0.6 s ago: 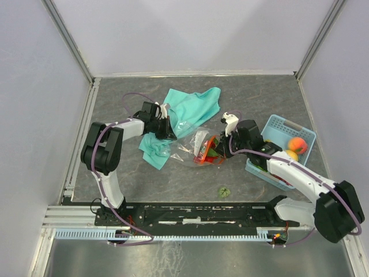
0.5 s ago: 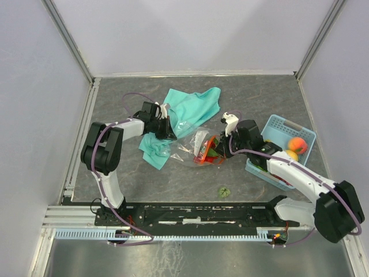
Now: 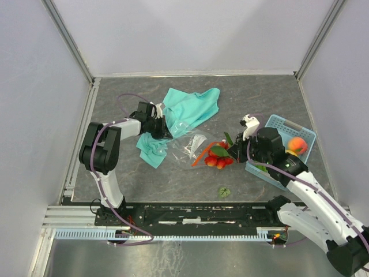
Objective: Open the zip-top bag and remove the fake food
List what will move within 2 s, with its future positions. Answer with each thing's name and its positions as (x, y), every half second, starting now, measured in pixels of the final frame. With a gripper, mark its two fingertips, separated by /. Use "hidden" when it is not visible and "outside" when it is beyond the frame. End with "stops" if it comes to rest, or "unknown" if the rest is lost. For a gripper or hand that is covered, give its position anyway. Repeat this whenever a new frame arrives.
red fruit cluster with leaves: (220, 154) (247, 137) (275, 153) (273, 159) (273, 159)
robot's left gripper: (172, 138)/(172, 138) (170, 137)/(170, 137) (171, 136)/(171, 136) (145, 101)/(160, 102) (127, 76)/(145, 80)
robot's right gripper: (227, 150)/(227, 150) (263, 132)/(263, 132) (270, 129)/(291, 135) (242, 111)/(260, 110) (238, 77)/(259, 74)

